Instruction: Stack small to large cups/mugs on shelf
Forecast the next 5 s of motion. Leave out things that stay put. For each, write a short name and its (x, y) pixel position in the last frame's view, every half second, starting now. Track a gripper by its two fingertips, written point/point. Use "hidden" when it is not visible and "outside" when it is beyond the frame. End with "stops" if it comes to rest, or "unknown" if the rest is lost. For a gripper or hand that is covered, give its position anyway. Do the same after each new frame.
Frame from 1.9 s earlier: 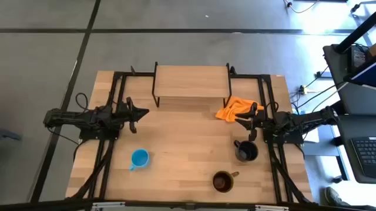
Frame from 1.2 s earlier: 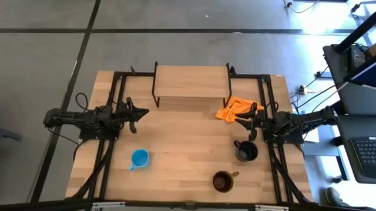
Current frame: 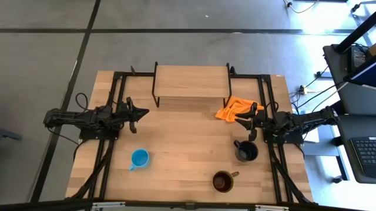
robot's left gripper: (149, 111)/(149, 111) (149, 111)/(149, 111) (149, 111)/(149, 111) (149, 111)/(149, 111) (149, 111)/(149, 112) (148, 112)/(148, 112) (147, 111)/(147, 111) (140, 110)/(140, 110) (134, 138)/(134, 138) (133, 143)/(133, 145) (137, 150)/(137, 154)

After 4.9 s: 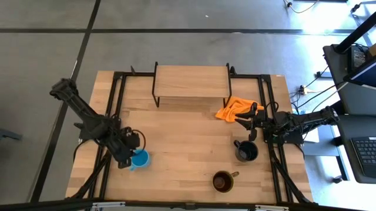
light blue mug: (140, 159) (140, 159) (140, 159) (144, 157) (150, 132) (162, 89) (168, 73) stops
robot's left gripper: (136, 150)/(136, 154) (139, 147)/(140, 152) (140, 148)/(141, 152) (143, 148)/(143, 148) (148, 133)/(148, 133) (157, 70)/(157, 70) (161, 67)/(161, 67) (163, 65)/(163, 65) (164, 68)/(164, 68) (161, 66)/(162, 67) (160, 56)/(161, 57)

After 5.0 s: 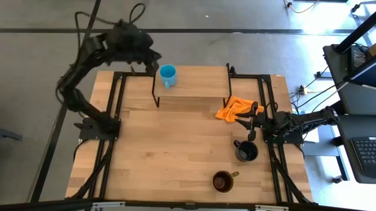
robot's left gripper: (160, 56)/(161, 57) (162, 77)/(162, 79) (167, 90)/(168, 91) (164, 89)/(165, 91) (164, 91)/(165, 92) (165, 93)/(165, 94) (166, 93)/(166, 95) (171, 88)/(171, 89) (172, 93)/(172, 94) (165, 117)/(165, 119) (164, 120)/(164, 122)
robot's right gripper: (235, 120)/(235, 115) (241, 111)/(242, 107) (263, 100)/(262, 95) (244, 98)/(243, 93) (243, 90)/(242, 85) (241, 94)/(239, 89) (241, 86)/(241, 81) (243, 91)/(243, 87) (237, 122)/(237, 118) (241, 132)/(243, 128) (257, 140)/(259, 137)

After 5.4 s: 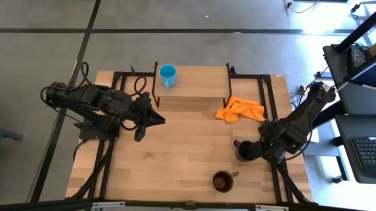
black mug: (246, 151) (246, 151) (246, 151) (244, 152) (242, 152) (242, 152) (240, 149) (228, 143) (211, 138) (207, 138) (206, 137)
robot's left gripper: (165, 120)/(164, 122) (165, 118)/(165, 119) (166, 118)/(166, 120) (169, 120)/(169, 122) (169, 119)/(169, 121) (169, 119)/(169, 121) (169, 119)/(169, 121) (169, 118)/(169, 120) (167, 122)/(168, 124) (174, 131)/(175, 132) (178, 127)/(178, 128)
robot's right gripper: (258, 148)/(262, 147) (255, 149)/(259, 147) (258, 147)/(262, 146) (254, 148)/(258, 147) (253, 148)/(257, 147) (250, 149)/(254, 148) (249, 149)/(253, 148) (233, 139)/(234, 138) (215, 130)/(216, 129) (207, 129)/(207, 129) (207, 133)/(208, 130)

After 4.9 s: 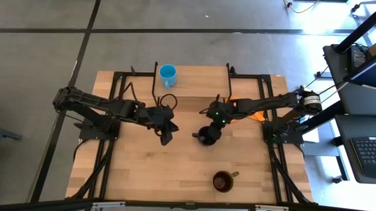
black mug: (206, 136) (206, 139) (207, 139) (210, 140) (210, 140) (213, 142) (211, 141) (207, 138) (206, 137) stops
robot's left gripper: (178, 128)/(178, 129) (182, 125)/(182, 127) (195, 130)/(195, 131) (198, 134)/(198, 135) (201, 127)/(201, 128) (202, 135)/(202, 136) (200, 144)/(200, 145) (200, 146)/(200, 147) (200, 147)/(200, 148) (195, 149)/(195, 151) (195, 144)/(196, 145)
robot's right gripper: (208, 131)/(209, 129) (202, 132)/(204, 127) (209, 135)/(211, 131) (217, 142)/(217, 141) (223, 146)/(223, 146) (224, 151)/(224, 151) (221, 149)/(221, 149) (216, 142)/(216, 142) (215, 139)/(215, 139) (219, 137)/(219, 137) (212, 129)/(215, 126)

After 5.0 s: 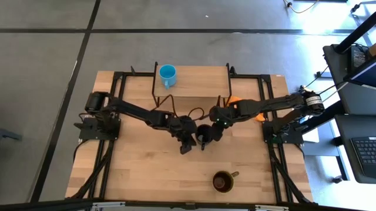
black mug: (204, 135) (204, 135) (204, 135) (204, 135) (205, 135) (207, 134) (206, 132) (203, 115) (200, 100) (196, 87) (193, 77)
robot's left gripper: (195, 144)/(196, 145) (191, 137)/(191, 138) (187, 131)/(187, 132) (181, 132)/(181, 133) stops
robot's right gripper: (212, 129)/(215, 126) (209, 128)/(212, 124) (210, 128)/(212, 124) (210, 129)/(213, 125) (210, 130)/(213, 126) (209, 130)/(211, 127) (208, 127)/(208, 127) (203, 112)/(203, 112) (200, 85)/(201, 84) (195, 75)/(195, 74) (196, 70)/(196, 69)

